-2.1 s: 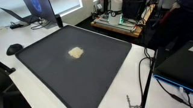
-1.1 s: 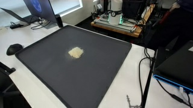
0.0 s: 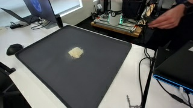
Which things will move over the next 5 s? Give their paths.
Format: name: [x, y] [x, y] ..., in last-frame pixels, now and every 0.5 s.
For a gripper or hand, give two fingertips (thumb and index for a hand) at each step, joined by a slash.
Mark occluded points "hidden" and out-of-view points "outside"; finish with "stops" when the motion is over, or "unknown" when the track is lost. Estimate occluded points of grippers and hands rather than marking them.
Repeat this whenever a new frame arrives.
thin wooden stick: hidden hidden hidden hidden [89, 6] [82, 11] [74, 17] [73, 23] [74, 26] [76, 40] [78, 49]
human hand: [151, 22]/[148, 25] [108, 9]/[106, 11] [95, 2]/[93, 4] [97, 5]/[95, 8] [102, 10]/[98, 14] [139, 6]/[137, 10] [177, 1]/[176, 5] outside outside [179, 2]/[176, 7] [181, 3]/[179, 8]
gripper: outside outside outside outside outside outside [70, 9]/[72, 9] [69, 15]/[71, 16] [71, 20]/[73, 20] [75, 34]/[77, 34] [78, 45]/[80, 45]

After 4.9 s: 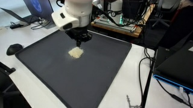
thin wooden stick: [79, 48] [78, 53] [73, 51] [67, 49] [62, 47] [62, 47] [60, 47] [64, 45] [66, 42] [69, 41] [71, 41]
human hand: [181, 3]/[179, 8] [180, 3]/[178, 8] [178, 3]/[176, 8] [176, 2]/[173, 8] [173, 2]/[171, 7] [173, 2]/[171, 7] [175, 2]/[173, 7] stops
gripper: [77, 43]/[79, 43] [77, 49]/[79, 49] [69, 47]/[70, 48] [59, 45]/[60, 46] [57, 42]/[58, 42] [58, 42]/[59, 42] [57, 43]/[57, 43] [62, 40]/[62, 40] [65, 37]/[65, 37] [69, 37]/[69, 36] [71, 36]/[71, 35]

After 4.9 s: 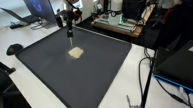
thin wooden stick: [71, 41] [71, 39] [74, 37] [76, 38] [78, 39] [83, 38] [86, 42] [90, 46] [93, 50] [92, 52] [91, 54]
gripper: [70, 36]/[71, 36] [71, 34]/[71, 34] [73, 32]/[74, 32] [75, 33]/[76, 33] [77, 33]/[78, 34] [84, 33]/[85, 34] [88, 38]/[90, 39] [91, 41]/[92, 42] [96, 48]/[97, 49] [96, 51]/[97, 51] [94, 54]/[95, 54]

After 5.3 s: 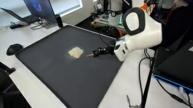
thin wooden stick: [91, 55] [91, 53] [86, 48] [82, 44] [80, 43] [78, 44] [77, 45] [75, 48] [75, 50] stops
gripper: [94, 54]/[95, 55] [94, 52]/[95, 52] [88, 44]/[90, 44] [81, 37]/[83, 38] [79, 36]/[81, 36] [77, 38]/[79, 38] [75, 40]/[76, 40] [73, 43]/[75, 43] [72, 46]/[74, 46] stops

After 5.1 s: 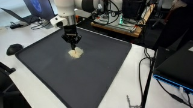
thin wooden stick: [75, 51] [74, 51] [75, 49] [77, 48] [78, 49] [78, 52] [78, 55] [77, 58] [75, 56] [73, 53] [67, 46]
human hand: [174, 2]/[171, 8] [174, 2]/[171, 8] [174, 2]/[171, 8] [175, 2]/[172, 8] [176, 2]/[173, 8] [178, 3]/[176, 9] [181, 3]/[179, 9] [183, 4]/[181, 9] [180, 3]/[177, 9] [176, 3]/[173, 9] [171, 4]/[169, 10]
gripper: [73, 47]/[74, 47] [72, 47]/[74, 47] [72, 44]/[74, 44] [76, 42]/[78, 43] [77, 45]/[79, 46] [77, 51]/[78, 51] [78, 55]/[80, 55] [79, 57]/[81, 57] [77, 56]/[78, 56] [72, 49]/[74, 49] [64, 40]/[66, 41]

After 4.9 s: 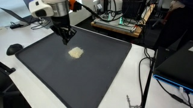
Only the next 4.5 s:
thin wooden stick: [68, 47] [65, 42] [62, 38] [61, 37] [61, 39] [61, 42] [60, 45] [59, 46] [60, 44] [65, 42]
human hand: [172, 4]/[169, 10] [170, 4]/[168, 10] [170, 4]/[168, 10] [170, 4]/[168, 10] [170, 4]/[168, 10] [172, 4]/[169, 10] [173, 4]/[170, 10] [174, 3]/[171, 9] [176, 2]/[173, 8] [176, 2]/[174, 7]
gripper: [65, 41]/[67, 42] [60, 35]/[62, 36] [57, 33]/[58, 32] [57, 32]/[58, 32] [58, 34]/[59, 33] [57, 37]/[58, 37] [58, 42]/[59, 42] [56, 42]/[56, 41] [59, 40]/[59, 40] [64, 37]/[64, 37]

